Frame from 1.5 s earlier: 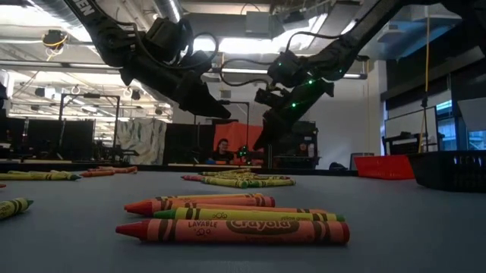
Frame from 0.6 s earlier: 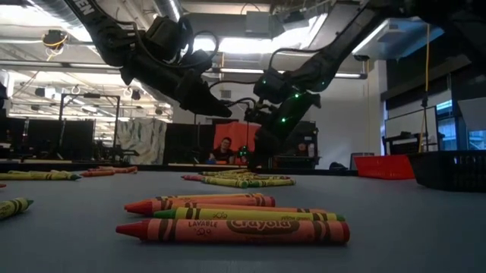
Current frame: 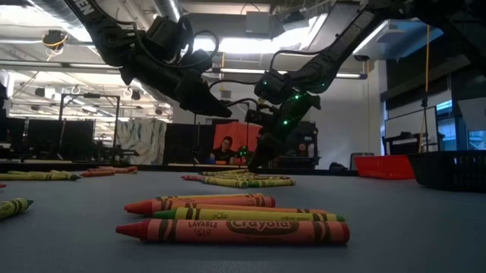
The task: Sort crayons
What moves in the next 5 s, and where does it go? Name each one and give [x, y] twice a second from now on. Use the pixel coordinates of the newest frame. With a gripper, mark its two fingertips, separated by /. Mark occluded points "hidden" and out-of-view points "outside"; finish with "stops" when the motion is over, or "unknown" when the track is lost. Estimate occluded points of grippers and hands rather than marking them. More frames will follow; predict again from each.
yellow crayon: [232, 172] [233, 172] [233, 172] [234, 171] [233, 171] [233, 171] [233, 169] [237, 137] [241, 96] [249, 81] [261, 79]
robot's left gripper: [229, 116]/[230, 115] [226, 119]/[228, 119] [220, 152]/[221, 154] [224, 163]/[224, 165] [222, 171]/[222, 173] [224, 172]/[224, 173] [222, 177]/[222, 177] [234, 132]/[234, 132] [240, 95]/[240, 95] [243, 79]/[243, 79] [244, 78]/[244, 78]
robot's right gripper: [249, 166]/[249, 164] [273, 133]/[273, 133] [281, 105]/[282, 104] [277, 98]/[277, 98] [274, 101]/[274, 102] [274, 101]/[274, 101] [274, 101]/[274, 102] [273, 96]/[273, 99] [267, 83]/[265, 89] [247, 60]/[244, 65] [243, 60]/[242, 60]

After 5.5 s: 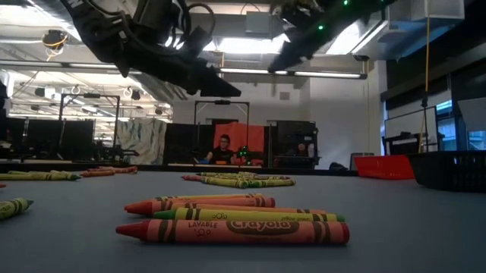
yellow crayon: [273, 77] [340, 117] [371, 141] [377, 148] [387, 111] [424, 128] [455, 144] hidden hidden [465, 185] [465, 185]
black plastic basket: [456, 171] [456, 171] [456, 171] [456, 171] [456, 171] [459, 171] [464, 171] stops
robot's left gripper: [237, 93]/[239, 94] [237, 95]/[238, 96] [237, 95]/[238, 96] [237, 95]/[238, 96] [237, 94]/[239, 95] [237, 95]/[239, 95] [240, 84]/[242, 85] [240, 85]/[242, 86] [240, 86]/[241, 87] [239, 90]/[240, 90] [230, 107]/[232, 109]
robot's right gripper: [273, 72]/[274, 72] [339, 113]/[339, 113] [368, 143]/[369, 143] [368, 141]/[369, 141] [376, 105]/[377, 105] [408, 120]/[408, 120] [441, 145]/[440, 144] [455, 117]/[454, 118] [484, 153]/[483, 152] [353, 100]/[358, 104] [284, 125]/[291, 126]

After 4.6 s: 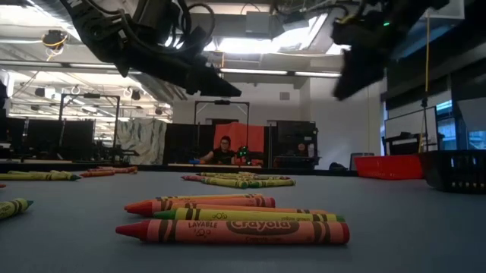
orange crayon: [249, 174] [249, 174] [249, 174] [249, 174] [249, 174] [249, 174] [253, 166] [257, 159] [269, 152] [318, 149] [367, 145]
robot's left gripper: [237, 95]/[239, 95] [227, 111]/[230, 112] [222, 100]/[224, 102] [212, 96]/[214, 97] [212, 96]/[214, 97] [213, 96]/[214, 97] [213, 96]/[214, 97] [213, 96]/[214, 97] [213, 96]/[214, 97] [215, 94]/[216, 94] [215, 93]/[216, 93]
robot's right gripper: [329, 95]/[334, 100] [275, 132]/[282, 133] [244, 148]/[253, 149] [241, 170]/[252, 169] [242, 168]/[252, 167] [241, 173]/[251, 172] [244, 176]/[248, 176] [250, 174]/[250, 173] [263, 137]/[264, 136] [330, 113]/[331, 112] [375, 138]/[376, 138]

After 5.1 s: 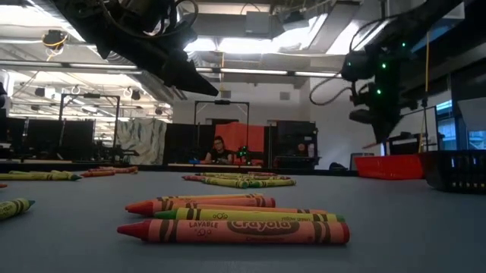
red crayon: [260, 174] [260, 174] [260, 174] [260, 174] [260, 174] [260, 174] [262, 174] [285, 135] [348, 79] [458, 14] hidden
robot's left gripper: [215, 93]/[216, 93] [215, 93]/[216, 93] [216, 93]/[217, 93] [216, 93]/[217, 93] [216, 92]/[217, 92] [216, 92]/[217, 92] [216, 92]/[217, 92] [216, 92]/[217, 92] [217, 92]/[217, 92] [218, 88]/[219, 88] [226, 71]/[226, 69]
robot's right gripper: [380, 142]/[381, 142] [384, 154]/[389, 152] [328, 136]/[338, 137] [276, 151]/[283, 152] [264, 167]/[269, 167] [269, 176]/[272, 175] [273, 173]/[273, 173] [296, 131]/[296, 131] [367, 75]/[367, 76] outside outside

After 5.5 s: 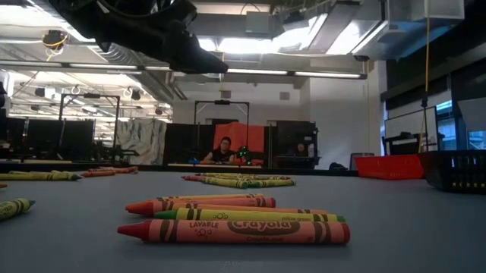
red crayon: [270, 177] [270, 177] [270, 177] [270, 177] [270, 177] [270, 177] [270, 177] [270, 177] [303, 144] [374, 112] [426, 93]
robot's left gripper: [226, 70]/[226, 68] [226, 70]/[226, 69] [225, 72]/[225, 71] [220, 84]/[218, 83] [212, 99]/[210, 98] [216, 91]/[214, 91] [217, 89]/[215, 89] [218, 87]/[217, 86] stops
robot's right gripper: outside outside outside [379, 91]/[378, 87] [303, 147]/[302, 144] [279, 164]/[277, 163] [276, 181]/[275, 180] [276, 179]/[276, 179] [305, 141]/[305, 141] [382, 110]/[381, 111] outside

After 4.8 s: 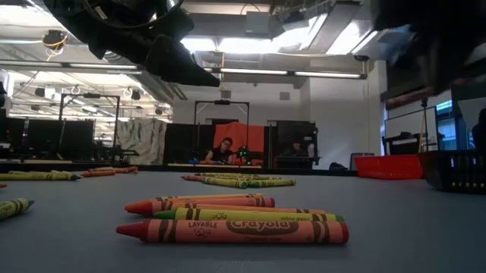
green crayon: [260, 178] [260, 178] [260, 178] [260, 178] [260, 178] [260, 178] [260, 178] [260, 178] [262, 176] [268, 163] [271, 155]
robot's left gripper: [220, 84]/[218, 83] [220, 84]/[218, 83] [220, 82]/[218, 82] [220, 82]/[218, 82] [220, 83]/[218, 82] [216, 91]/[214, 90] [214, 93]/[212, 92] [213, 87]/[209, 85] stops
robot's right gripper: [447, 89]/[444, 91] outside outside outside outside [360, 87]/[361, 87] [288, 119]/[291, 118] [264, 157]/[268, 157] [261, 179]/[262, 178] [263, 177]/[263, 177] [302, 128]/[301, 128]

